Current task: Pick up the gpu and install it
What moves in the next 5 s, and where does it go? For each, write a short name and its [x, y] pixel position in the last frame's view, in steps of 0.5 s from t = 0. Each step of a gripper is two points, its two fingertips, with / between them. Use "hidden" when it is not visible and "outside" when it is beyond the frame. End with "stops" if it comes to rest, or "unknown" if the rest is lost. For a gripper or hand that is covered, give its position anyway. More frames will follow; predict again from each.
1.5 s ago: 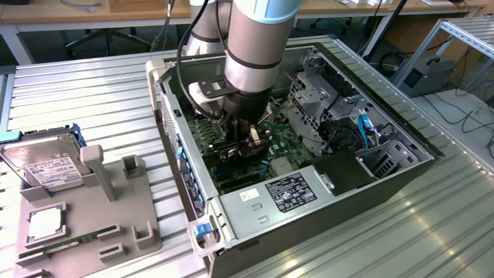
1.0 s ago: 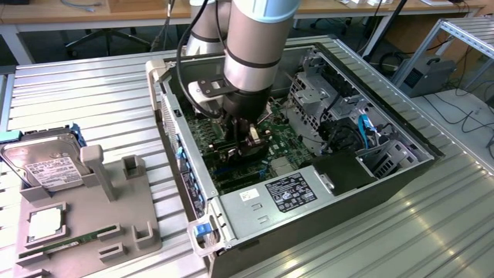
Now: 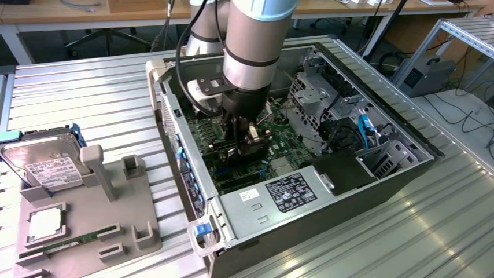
gripper: [230, 136]/[238, 153] [229, 136]/[238, 152] [230, 137]/[238, 153] [231, 139]/[239, 156] [232, 140]/[240, 157] [233, 144]/[238, 154] stops

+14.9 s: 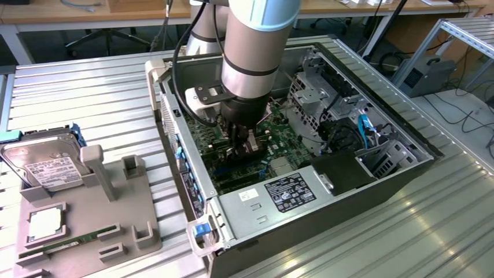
gripper: [230, 148]/[234, 154] [230, 148]/[234, 155] [230, 148]/[234, 155] [230, 148]/[233, 155] [230, 148]/[233, 155] [228, 143]/[236, 159] [226, 137]/[238, 163] [227, 131]/[240, 158] [228, 126]/[241, 152] [229, 116]/[243, 143] [229, 114]/[244, 141]

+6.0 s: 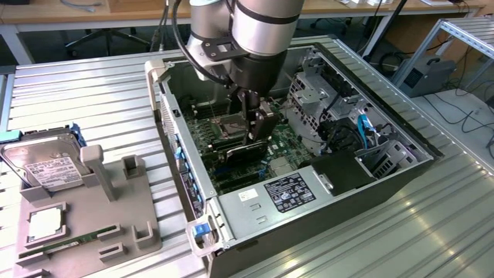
gripper: [232, 113]/[247, 140] [238, 105]/[253, 132] [244, 125]/[244, 126] [241, 131]/[241, 131] [239, 135]/[239, 135] [238, 138]/[238, 138] [236, 138]/[236, 138] [234, 141]/[234, 141] stops

